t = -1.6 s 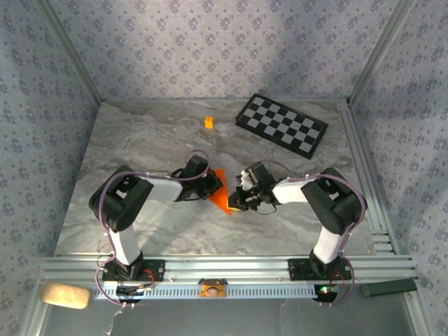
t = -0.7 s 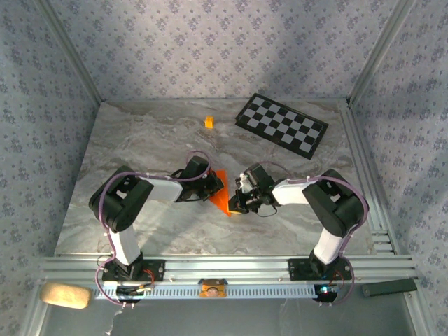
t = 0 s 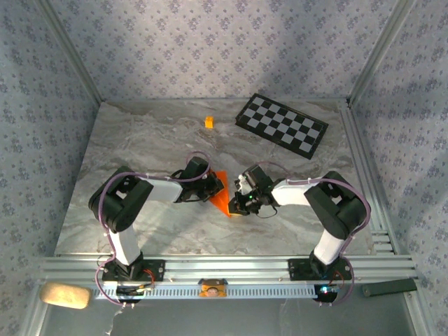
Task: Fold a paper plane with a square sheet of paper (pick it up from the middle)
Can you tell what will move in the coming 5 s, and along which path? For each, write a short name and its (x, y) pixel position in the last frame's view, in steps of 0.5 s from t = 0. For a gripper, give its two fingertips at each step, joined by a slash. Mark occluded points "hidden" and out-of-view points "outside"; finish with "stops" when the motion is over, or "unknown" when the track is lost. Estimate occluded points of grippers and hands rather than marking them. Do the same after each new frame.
robot's right gripper: (229, 213)/(229, 213) (230, 215)/(230, 215) (231, 217)/(231, 217) (231, 217)/(232, 217) (234, 208)/(235, 208) (222, 204)/(222, 204) (224, 209)/(224, 209) (231, 219)/(231, 219) (223, 198)/(223, 199) (223, 201)/(223, 202) (225, 204)/(226, 204)

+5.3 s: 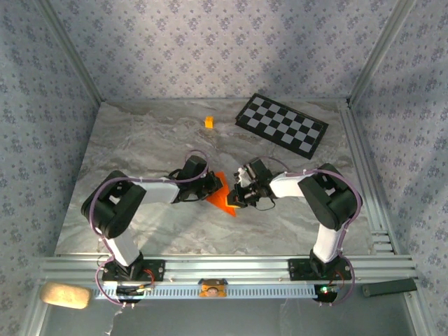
robot's left gripper: (221, 187)/(222, 186) (224, 193)/(224, 193) (216, 185)/(216, 185) (210, 178)/(210, 178) (206, 172)/(206, 172) (202, 163)/(202, 163) (218, 183)/(218, 183) stops
robot's right gripper: (227, 205)/(227, 205) (228, 205)/(228, 205) (229, 205)/(229, 205) (229, 205)/(229, 205) (229, 205)/(229, 205) (229, 206)/(230, 206) (230, 206)/(230, 206) (226, 199)/(226, 199) (222, 199)/(222, 199) (234, 212)/(234, 212) (244, 221)/(244, 221)

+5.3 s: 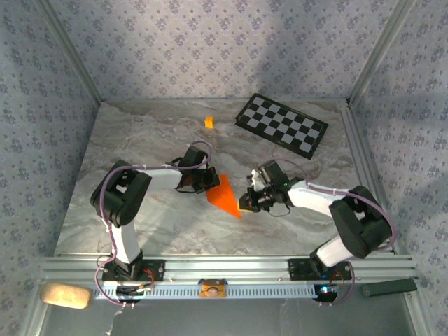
robot's left gripper: (218, 184)/(218, 184) (218, 184)/(219, 184) (222, 181)/(223, 181) (211, 182)/(211, 181) (207, 173)/(208, 173) (222, 188)/(222, 188) stops
robot's right gripper: (238, 208)/(238, 208) (232, 205)/(232, 205) (232, 205)/(232, 206) (232, 206)/(232, 206) (232, 206)/(233, 206) (234, 206)/(234, 206) (239, 211)/(245, 214) (242, 219)/(246, 221) (240, 218)/(243, 220) (236, 212)/(240, 214) (238, 209)/(238, 209)

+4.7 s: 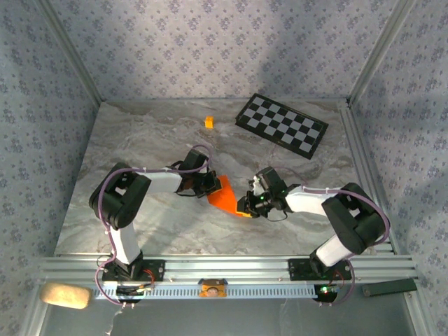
folded orange paper: (223, 195) (224, 196) (226, 193) (239, 177) (255, 165) (262, 161) (256, 167) (244, 178) (238, 187) (237, 191) (237, 191)
robot's left gripper: (220, 189)/(220, 189) (220, 189)/(222, 188) (216, 181)/(223, 177) (206, 179)/(213, 175) (191, 175)/(200, 171) (182, 177)/(193, 172) (182, 178)/(192, 172) (172, 178)/(182, 171) (165, 183)/(175, 174) (166, 183)/(176, 174) (174, 191)/(184, 183)
robot's right gripper: (236, 211)/(239, 212) (238, 209)/(238, 209) (240, 209)/(240, 209) (250, 192)/(251, 192) (266, 185)/(266, 185) (269, 183)/(269, 183) (267, 177)/(267, 177) (246, 193)/(246, 192) (240, 207)/(242, 205) (229, 206)/(239, 200) (242, 193)/(246, 193)

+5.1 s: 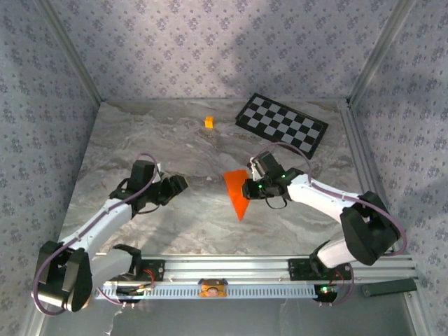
robot's left gripper: (177, 193)/(187, 185) (188, 194)/(194, 188) (212, 182)/(215, 179) (224, 179)/(225, 178) (225, 185)/(225, 184) (225, 184)/(225, 184) (225, 185)/(226, 185) (226, 183)/(227, 182) (228, 199)/(229, 199) stops
robot's right gripper: (244, 193)/(246, 193) (240, 201)/(240, 201) (228, 205)/(229, 205) (231, 206)/(232, 206) (232, 204)/(235, 205) (242, 191)/(248, 195) (243, 196)/(246, 198) (237, 201)/(237, 201) (236, 201)/(236, 201) (243, 194)/(247, 196) (246, 190)/(250, 193)

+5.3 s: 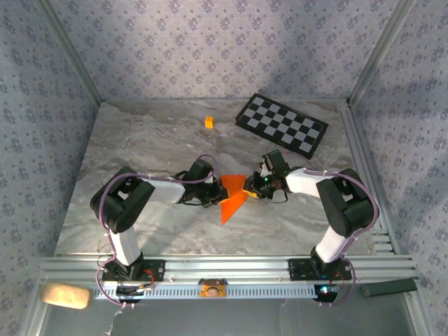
folded orange paper: (232, 196) (232, 196) (232, 196) (232, 196) (232, 196) (232, 195) (233, 193) (236, 188) stops
robot's left gripper: (228, 198)/(228, 198) (228, 198)/(228, 198) (228, 198)/(228, 198) (228, 198)/(228, 198) (228, 198)/(228, 198) (228, 198)/(228, 198) (226, 198)/(227, 197) (221, 197)/(229, 196) (230, 204)/(240, 209) (225, 203)/(232, 208) (224, 206)/(229, 209)
robot's right gripper: (244, 189)/(248, 192) (246, 192)/(251, 195) (244, 196)/(249, 199) (240, 195)/(245, 197) (240, 188)/(244, 191) (238, 185)/(241, 187) (240, 187)/(241, 188) (245, 182)/(245, 182) stops

